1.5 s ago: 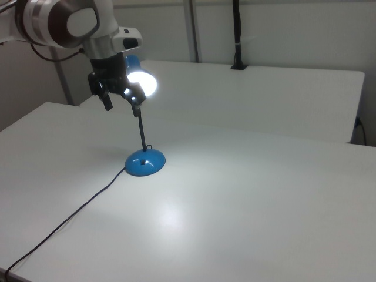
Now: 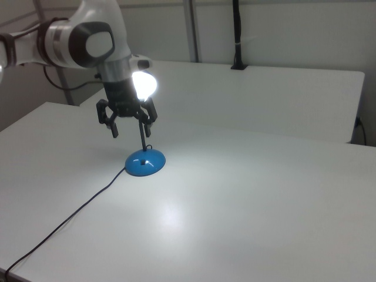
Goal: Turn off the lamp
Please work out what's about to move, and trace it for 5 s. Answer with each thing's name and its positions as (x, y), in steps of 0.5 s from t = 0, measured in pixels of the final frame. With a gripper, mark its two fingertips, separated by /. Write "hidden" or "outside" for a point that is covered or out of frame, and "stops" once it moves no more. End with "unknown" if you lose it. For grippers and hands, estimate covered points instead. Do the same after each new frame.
gripper: (148, 135)/(118, 136) (146, 148)/(137, 148) (144, 157)/(143, 157) (145, 162)/(145, 162) (146, 164)/(146, 164) (146, 165)/(146, 165) (146, 165)/(146, 165) (145, 164)/(144, 164) (143, 161)/(143, 161) (141, 161)/(141, 161) (140, 166)/(140, 166)

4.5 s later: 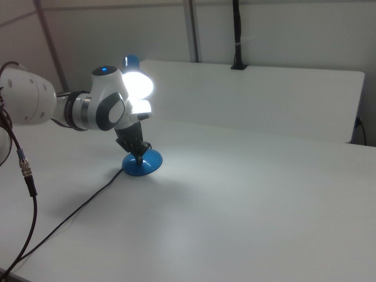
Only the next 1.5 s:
gripper: (141, 161)/(141, 161) (140, 166)/(140, 166) (136, 183)/(136, 183) (126, 177)/(116, 176)

